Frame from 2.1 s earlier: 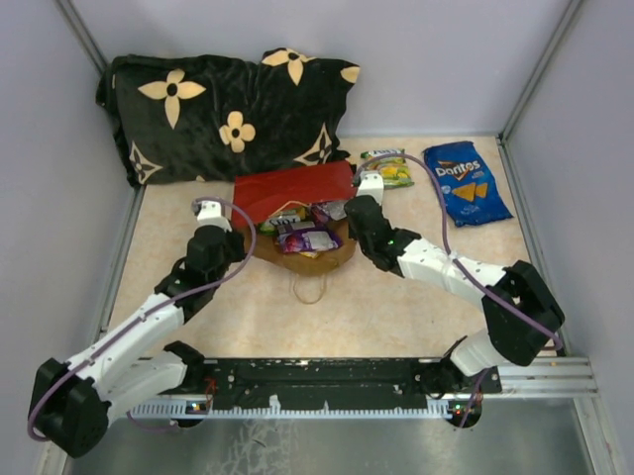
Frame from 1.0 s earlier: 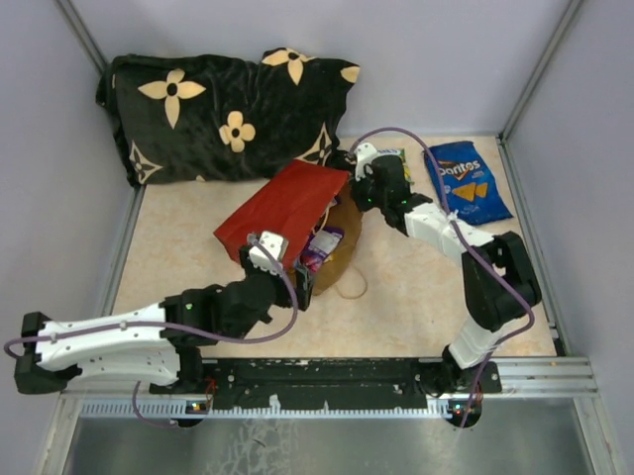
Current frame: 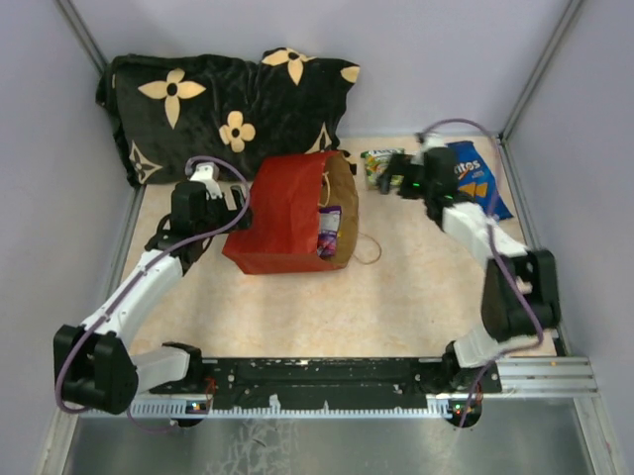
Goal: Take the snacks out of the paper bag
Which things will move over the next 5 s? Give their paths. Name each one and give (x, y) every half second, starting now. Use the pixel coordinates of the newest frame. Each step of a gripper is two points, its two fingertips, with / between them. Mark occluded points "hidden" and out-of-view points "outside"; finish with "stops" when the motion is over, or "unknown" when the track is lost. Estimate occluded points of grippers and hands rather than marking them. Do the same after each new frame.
red paper bag: (294, 216) (294, 216) (293, 216) (291, 216) (277, 219) (233, 224) (225, 224) (225, 224) (225, 224) (227, 229) (230, 230)
purple candy pouch: (323, 232) (323, 232) (324, 231) (325, 231) (312, 232) (268, 236) (256, 236) (256, 236) (256, 236) (254, 240) (255, 247)
robot's left gripper: (222, 215)/(252, 212) (235, 206)/(257, 204) (236, 207)/(243, 206) (242, 212)/(246, 211) (227, 212)/(227, 212) (174, 213)/(175, 212) (173, 162)/(204, 170) (234, 173)/(259, 186) (259, 185)/(270, 189) (244, 195)/(244, 195) (245, 208)/(245, 208)
robot's right gripper: (374, 182)/(402, 184) (345, 202)/(365, 206) (322, 220)/(344, 222) (325, 222)/(348, 223) (331, 221)/(355, 221) (332, 223)/(357, 222) (334, 235)/(359, 235) (331, 236)/(356, 236) (330, 235)/(354, 236) (277, 230)/(297, 236) (262, 242)/(278, 250)

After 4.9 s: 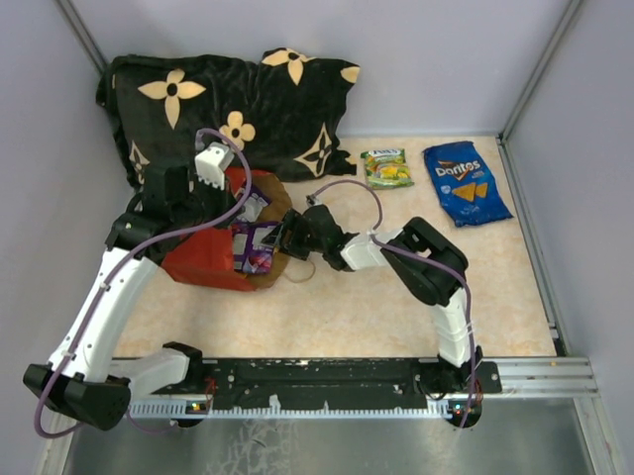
purple candy pouch: (255, 246) (255, 250) (308, 208) (336, 237) (317, 249) (330, 246) (328, 241) (355, 222) (306, 203) (301, 209) (300, 209)
yellow M&M's packet: hidden hidden hidden (355, 247) (344, 253) hidden (345, 247) (358, 244) stops
robot's left gripper: (245, 208)/(245, 208) (241, 209)/(241, 209) (237, 207)/(237, 207) (239, 211)/(239, 211) (236, 213)/(243, 215) (236, 214)/(243, 217) stops
robot's right gripper: (263, 241)/(279, 249) (257, 252)/(258, 252) (313, 205)/(314, 205) (347, 230)/(348, 229) (334, 218)/(363, 211) (339, 253)/(361, 250) (345, 245)/(346, 245) (366, 224)/(367, 224) (311, 194)/(322, 189) (318, 206)/(349, 198) (314, 217)/(334, 221)

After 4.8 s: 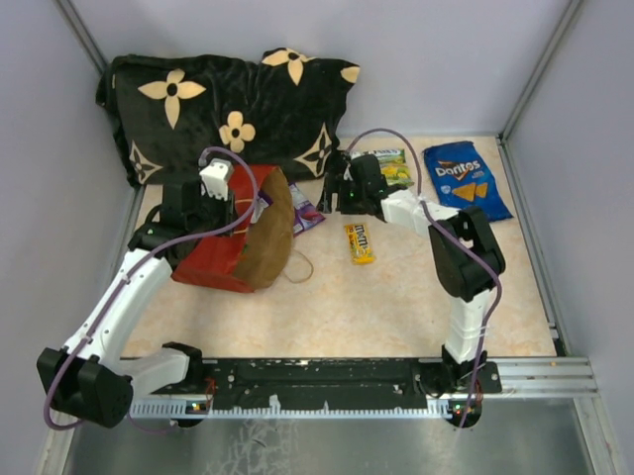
purple candy pouch: (300, 209) (300, 209) (302, 210) (374, 227) (408, 236) (413, 237) (414, 235) (400, 227) (360, 207) (328, 197) (327, 201)
robot's right gripper: (318, 208)/(340, 209) (312, 217)/(325, 225) (320, 222)/(320, 222) (329, 169)/(329, 169) (329, 190)/(353, 183) (405, 203)/(428, 207) (418, 216)/(423, 217) (414, 212)/(415, 212) (362, 182)/(362, 182) (316, 176)/(344, 180) (338, 173)/(345, 173)

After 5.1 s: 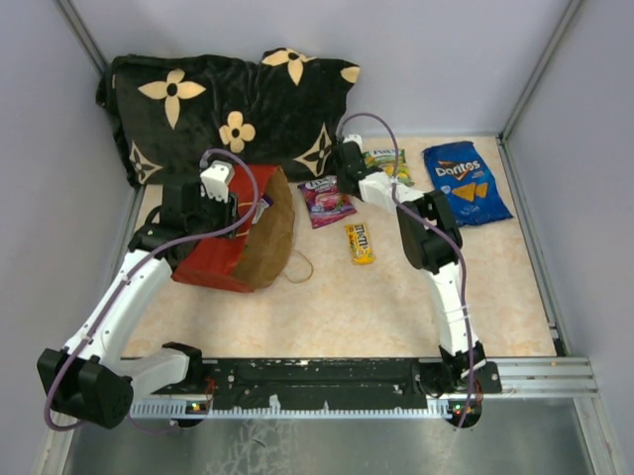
purple candy pouch: (327, 201) (308, 213) stops
yellow M&M's packet: (359, 243) (359, 243) (359, 243) (360, 243) (391, 228) (419, 203) (422, 202) (418, 206) (416, 213) (416, 227) (416, 229)
robot's right gripper: (343, 185)/(347, 185) (330, 207)/(344, 208) (352, 214)/(383, 214) (352, 251)/(373, 248) (385, 237)/(397, 237) (422, 204)/(434, 207) (419, 160)/(432, 162) (411, 208)/(424, 211) (412, 211)/(419, 212) (417, 240)/(423, 240) (422, 221)/(436, 226)

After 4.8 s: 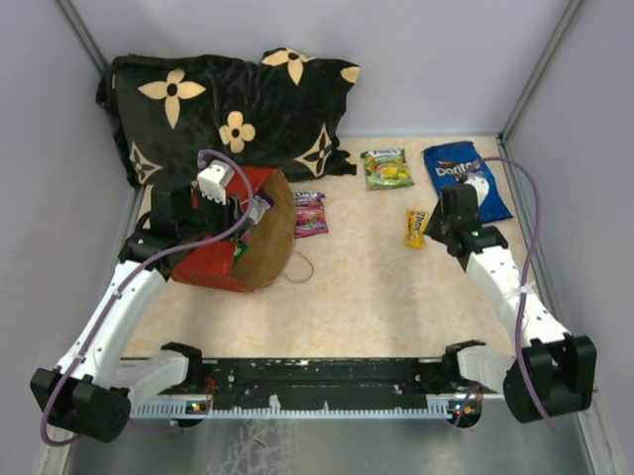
yellow M&M's packet: (416, 229) (416, 229) (424, 221) (425, 226) (420, 237) (419, 237) (419, 237) (419, 234) (422, 219) (424, 203) (451, 221)
robot's left gripper: (240, 216)/(253, 221) (241, 216)/(254, 222) (241, 216)/(255, 222) (244, 218)/(258, 224) (248, 220)/(261, 226) (251, 221)/(264, 227) (277, 238)/(289, 245) (282, 243)/(294, 251) stops
robot's right gripper: (431, 227)/(442, 231) (412, 221)/(422, 223) (417, 226)/(418, 226) (417, 218)/(420, 217) (400, 194)/(431, 203) (438, 166)/(427, 202) (426, 219)/(418, 245) (426, 232)/(419, 253) (424, 239)/(423, 242) (437, 219)/(437, 219) (499, 221)/(500, 221)

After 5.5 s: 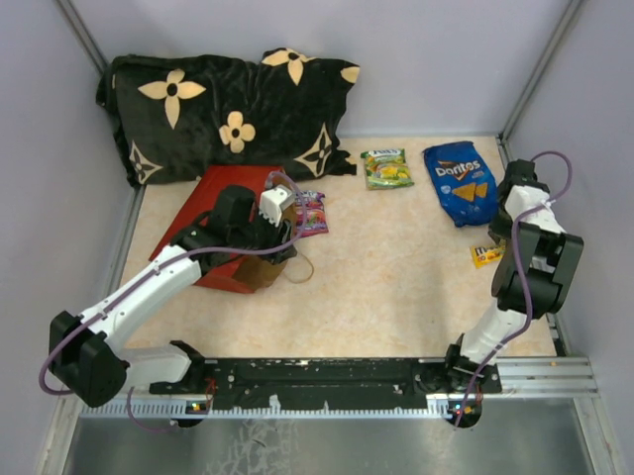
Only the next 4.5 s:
yellow M&M's packet: (489, 254) (490, 254) (490, 253) (490, 253) (492, 249) hidden (493, 241) (487, 237) (480, 236) (477, 236)
robot's left gripper: (285, 244)/(297, 253) (285, 245)/(297, 255) (285, 249)/(298, 258) (285, 249)/(298, 258) (282, 244)/(297, 256) (278, 242)/(295, 254) (275, 237)/(294, 250) (272, 236)/(291, 249) (271, 235)/(291, 249) (252, 206)/(283, 221)
robot's right gripper: (500, 244)/(507, 247) (509, 225)/(509, 225) (510, 262)/(510, 262) (513, 257)/(514, 260) (491, 262)/(496, 271) (476, 239)/(486, 255) (499, 222)/(511, 241) (492, 233)/(499, 242) (470, 226)/(489, 240) (364, 150)/(394, 159)

